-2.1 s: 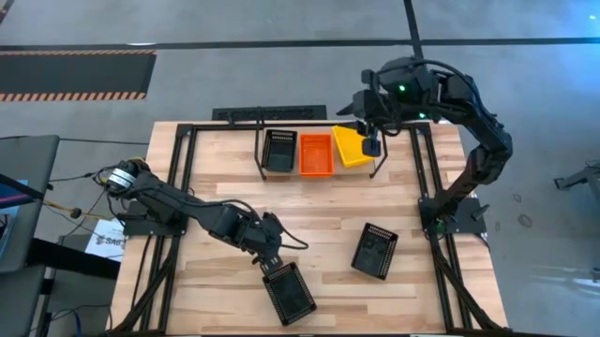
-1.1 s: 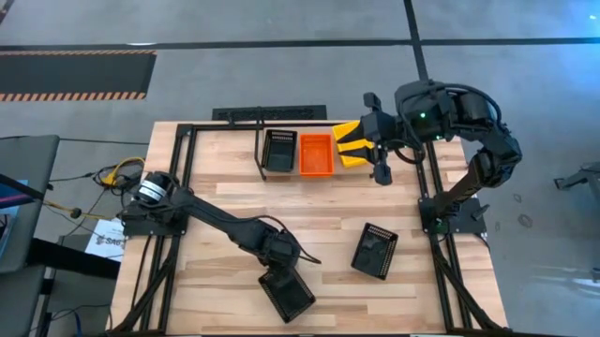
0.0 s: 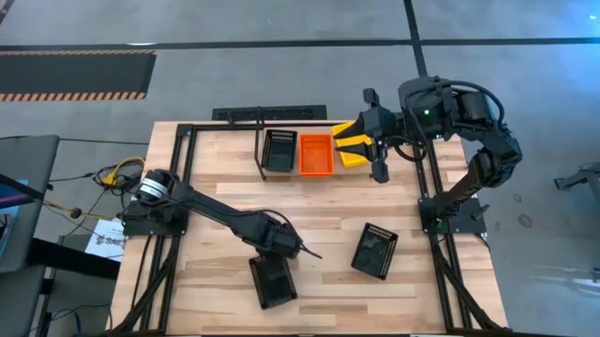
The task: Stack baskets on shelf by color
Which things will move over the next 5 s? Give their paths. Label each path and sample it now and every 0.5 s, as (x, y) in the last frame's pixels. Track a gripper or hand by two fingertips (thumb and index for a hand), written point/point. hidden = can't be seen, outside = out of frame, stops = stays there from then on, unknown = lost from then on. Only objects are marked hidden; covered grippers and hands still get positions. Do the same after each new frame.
black plastic basket: (273, 282) (266, 216) (266, 152) (261, 137) (277, 142) (278, 150) (279, 150) (280, 147) (281, 140) (280, 139) (279, 144)
robot's left gripper: (275, 253)/(275, 253) (265, 193)/(265, 193) (258, 127)/(258, 127) (264, 109)/(264, 109) (284, 113)/(284, 113) (287, 127)/(287, 127) (290, 132)/(290, 132) (291, 127)/(291, 127) (293, 116)/(293, 116) (286, 117)/(286, 117) (288, 123)/(288, 123)
robot's right gripper: (335, 150)/(334, 138) (335, 140)/(335, 128) (349, 110)/(351, 98) (348, 97)/(351, 86) (333, 100)/(337, 91) (350, 92)/(354, 83) (354, 92)/(358, 82) stops

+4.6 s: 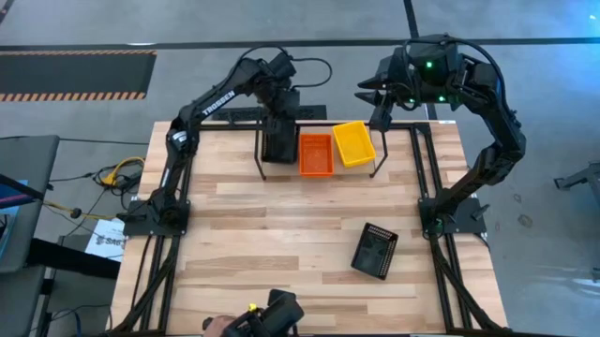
black plastic basket: (279, 140) (279, 145) (279, 148) (280, 150) stops
operator's hand: (222, 326)/(240, 320) (224, 327)/(242, 321) (225, 327)/(242, 322) (227, 326)/(245, 320) (230, 323)/(247, 316) (234, 322)/(253, 315) (234, 325)/(252, 318) (230, 332)/(248, 324) outside outside outside
robot's left gripper: (287, 119)/(287, 119) (287, 124)/(287, 124) (289, 128)/(289, 128) (288, 131)/(288, 131) (290, 131)/(290, 131) (292, 134)/(292, 134) (293, 130)/(292, 134) (293, 121)/(293, 128) (282, 102)/(283, 110) (262, 105)/(263, 113) (261, 107)/(261, 113)
robot's right gripper: (354, 95)/(358, 85) (354, 96)/(358, 86) (354, 96)/(358, 86) (355, 97)/(358, 87) (355, 97)/(358, 87) (355, 97)/(358, 87) (355, 97)/(358, 87) (357, 100)/(360, 91) (371, 115)/(373, 109) (374, 148)/(374, 147) (355, 168)/(355, 168)

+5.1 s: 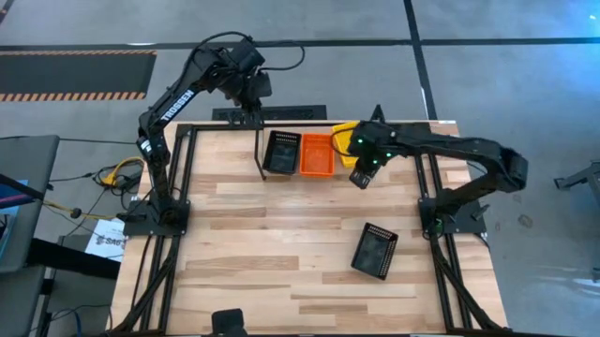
robot's left gripper: (261, 107)/(261, 113) (260, 106)/(261, 111) (240, 99)/(241, 105) (238, 106)/(239, 112) (238, 106)/(239, 112) (238, 106)/(239, 112) (241, 101)/(243, 107) stops
robot's right gripper: (354, 170)/(354, 170) (342, 129)/(342, 128) (372, 137)/(373, 135) (351, 165)/(353, 157) (353, 169)/(353, 161) (351, 163)/(351, 156) (356, 157)/(356, 148) (354, 162)/(354, 153) (354, 162)/(355, 155) (354, 160)/(354, 159) (348, 173)/(348, 172)

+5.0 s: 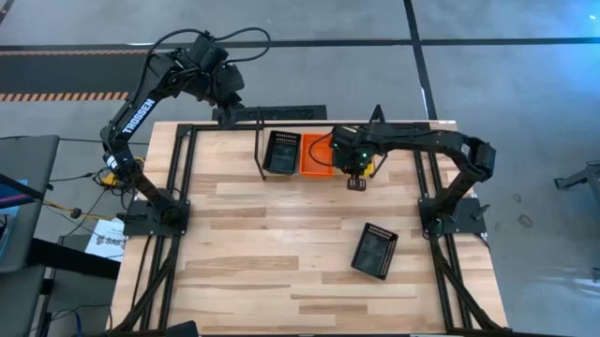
robot's right gripper: (348, 173)/(348, 172) (349, 175)/(349, 173) (349, 170)/(349, 164) (347, 170)/(347, 163) (327, 175)/(327, 168) (321, 179)/(322, 169) (318, 188)/(317, 175) (313, 182)/(312, 168) (313, 176)/(313, 164) (313, 180)/(313, 179) (346, 192)/(346, 192)

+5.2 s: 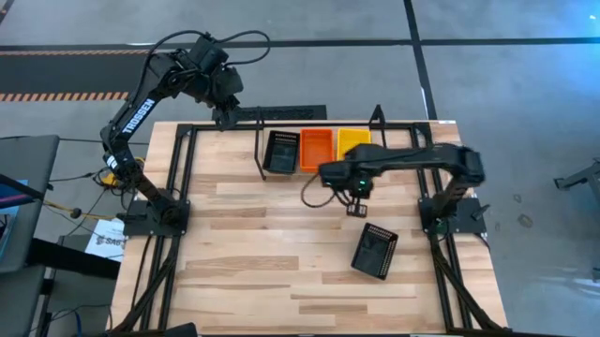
black plastic basket: (375, 251) (375, 251) (375, 251) (375, 251) (376, 248) (376, 245) (376, 245) (376, 245) (377, 246) (378, 249) (349, 219)
robot's right gripper: (361, 193)/(361, 193) (384, 206)/(385, 205) (378, 222)/(381, 217) (374, 233)/(378, 223) (377, 236)/(381, 226) (373, 235)/(378, 226) (384, 228)/(389, 218) (379, 227)/(384, 217) (382, 229)/(386, 222) (379, 229)/(379, 228) (358, 216)/(358, 215)

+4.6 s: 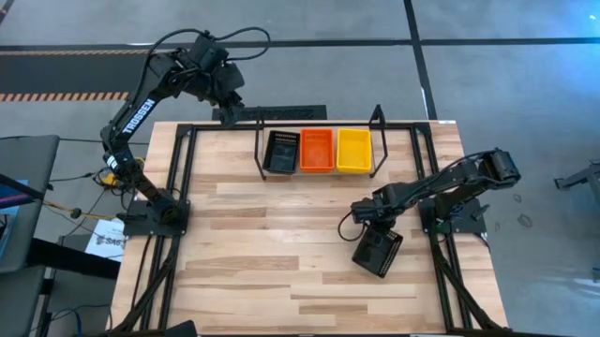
black plastic basket: (378, 250) (342, 212) (319, 165) (300, 146) (293, 146) (312, 138) (341, 120) (365, 114) (367, 119) (372, 111) (365, 112)
robot's left gripper: (241, 101)/(243, 106) (241, 101)/(243, 106) (237, 104)/(239, 110) (235, 106)/(236, 111) (241, 103)/(243, 108) (255, 110)/(257, 115) (258, 104)/(261, 109) (301, 84)/(305, 89) (330, 106)/(332, 111) (339, 109)/(342, 120) (340, 104)/(346, 118)
robot's right gripper: (378, 229)/(378, 228) (348, 206)/(348, 206) (325, 131)/(325, 130) (293, 119)/(293, 118) (288, 128)/(288, 127) (309, 118)/(309, 117) (344, 96)/(344, 95) (381, 97)/(382, 97) (384, 101)/(385, 101) (390, 94)/(390, 94) (377, 95)/(377, 94)

